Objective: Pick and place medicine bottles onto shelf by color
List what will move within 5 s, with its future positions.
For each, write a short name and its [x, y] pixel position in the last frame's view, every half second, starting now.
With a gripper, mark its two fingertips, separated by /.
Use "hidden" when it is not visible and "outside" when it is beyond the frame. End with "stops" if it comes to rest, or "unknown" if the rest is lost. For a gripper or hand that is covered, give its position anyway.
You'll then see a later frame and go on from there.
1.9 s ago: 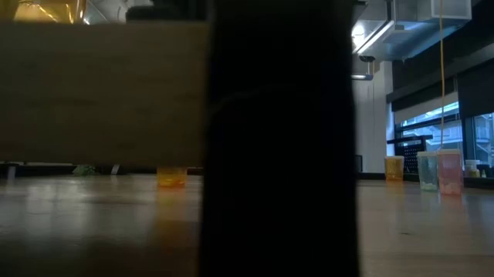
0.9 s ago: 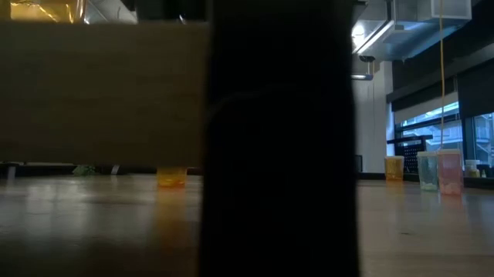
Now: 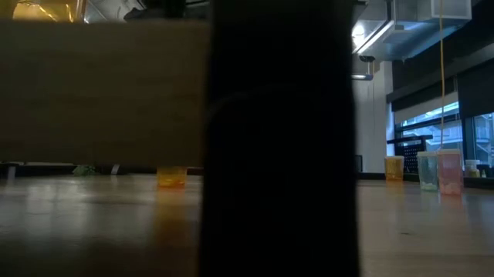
orange medicine bottle: [172, 162] [172, 162] [173, 162] [172, 161] [168, 157] hidden hidden hidden hidden hidden [128, 20]
left gripper: [150, 152]/[194, 152] [153, 153]/[192, 153] [156, 153]/[190, 153] [157, 153]/[187, 153] [153, 149]/[184, 149] outside outside outside outside outside [107, 20]/[155, 10]

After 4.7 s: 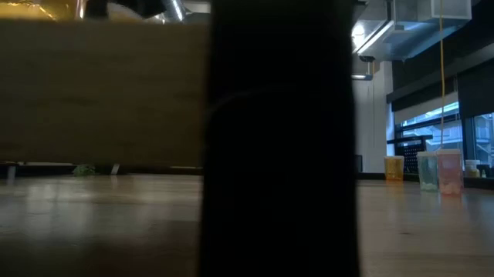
orange medicine bottle: [120, 33] [133, 11] hidden hidden hidden hidden hidden hidden hidden hidden hidden
left gripper: [96, 28]/[148, 19] [115, 15]/[159, 3] outside outside outside outside outside outside outside outside outside

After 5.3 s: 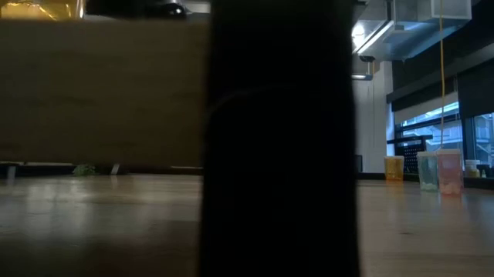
right gripper: outside outside outside outside outside outside outside [465, 52]/[482, 58] [435, 110]/[453, 113] [441, 134]/[460, 134] [447, 158]/[466, 155]

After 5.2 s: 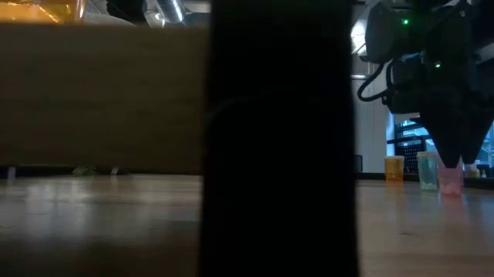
right gripper: [450, 168]/[469, 164] [444, 167]/[462, 163] outside outside outside outside outside [247, 73]/[282, 73] [246, 76]/[280, 76] [244, 79]/[279, 79] [243, 81]/[278, 81]

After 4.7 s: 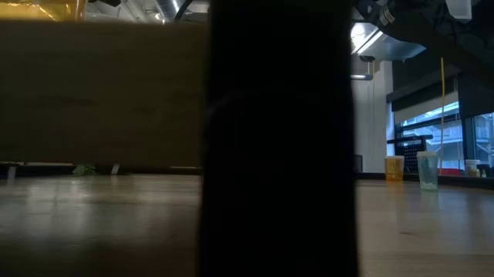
right gripper: [243, 81]/[278, 81] [242, 81]/[279, 81] [240, 78]/[285, 78] [243, 69]/[289, 69] outside outside outside outside outside outside outside

